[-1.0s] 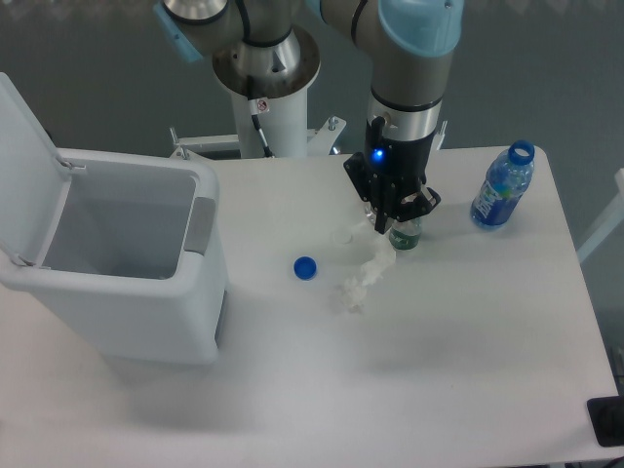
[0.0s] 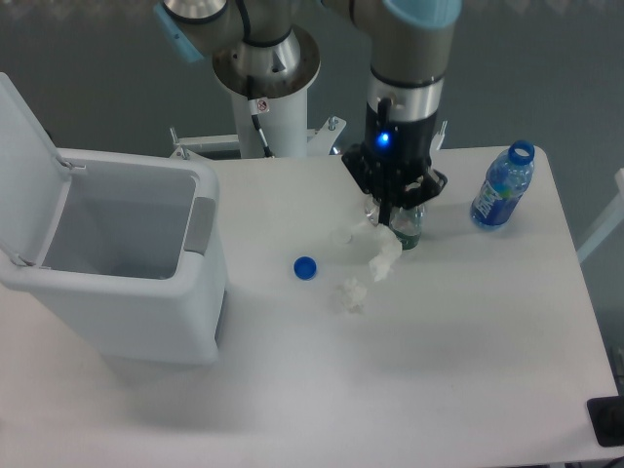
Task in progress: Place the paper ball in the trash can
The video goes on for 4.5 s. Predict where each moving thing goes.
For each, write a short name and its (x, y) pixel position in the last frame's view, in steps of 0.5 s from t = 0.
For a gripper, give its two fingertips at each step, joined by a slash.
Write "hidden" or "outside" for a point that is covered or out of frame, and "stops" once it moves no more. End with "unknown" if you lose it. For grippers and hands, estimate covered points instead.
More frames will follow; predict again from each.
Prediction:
crumpled white paper ball: (383, 253) (369, 219) (289, 197) (209, 200) (135, 199) (103, 208) (160, 271) hidden hidden hidden
gripper: (387, 222)/(387, 222) (364, 182)/(364, 182) (284, 156)/(284, 156) (200, 161)/(200, 161) (135, 164)/(135, 164) (110, 177)/(106, 174) (127, 188)/(90, 165) (174, 183)/(115, 152) (289, 186)/(225, 168) (345, 220)/(289, 200)

